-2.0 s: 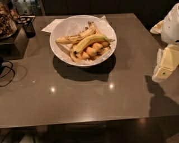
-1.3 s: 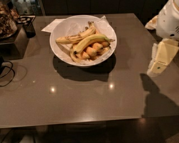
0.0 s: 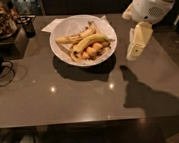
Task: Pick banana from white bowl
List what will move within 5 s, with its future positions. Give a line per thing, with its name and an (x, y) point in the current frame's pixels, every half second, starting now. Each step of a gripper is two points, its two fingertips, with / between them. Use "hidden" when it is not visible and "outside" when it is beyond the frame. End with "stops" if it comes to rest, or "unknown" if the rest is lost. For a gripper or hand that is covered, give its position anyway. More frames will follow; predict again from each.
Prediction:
robot gripper: (131, 58)/(124, 16) (120, 51)/(114, 16) (110, 45)/(104, 19) (105, 43)/(101, 20) (101, 41)/(99, 21) (101, 41)/(100, 22) (101, 41)/(100, 24) (98, 43)/(97, 26) (95, 44)/(95, 28) stops

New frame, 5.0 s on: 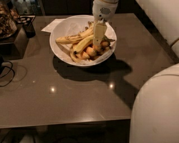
yellow banana with green stem: (91, 41) (91, 41) (91, 41) (91, 41) (90, 42) (89, 42) (88, 43) (88, 42) (88, 41) (88, 38) (85, 36)
robot gripper: (96, 44)/(96, 28) (97, 43)/(97, 28) (97, 43)/(97, 28) (97, 43)/(96, 29) (95, 44)/(95, 30) (95, 45)/(95, 33) (95, 43)/(95, 36) (95, 42)/(95, 35) (95, 40)/(94, 33) (95, 38)/(94, 30) (92, 36)/(91, 27)

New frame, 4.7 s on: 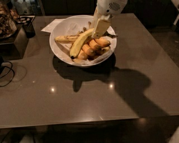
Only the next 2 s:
yellow banana with green stem: (88, 38) (84, 35) (78, 34) (73, 34) (71, 34)
robot gripper: (95, 37)/(94, 29) (91, 35)/(89, 27) (85, 34)/(84, 26) (81, 34)/(79, 25) (79, 34)/(77, 26)

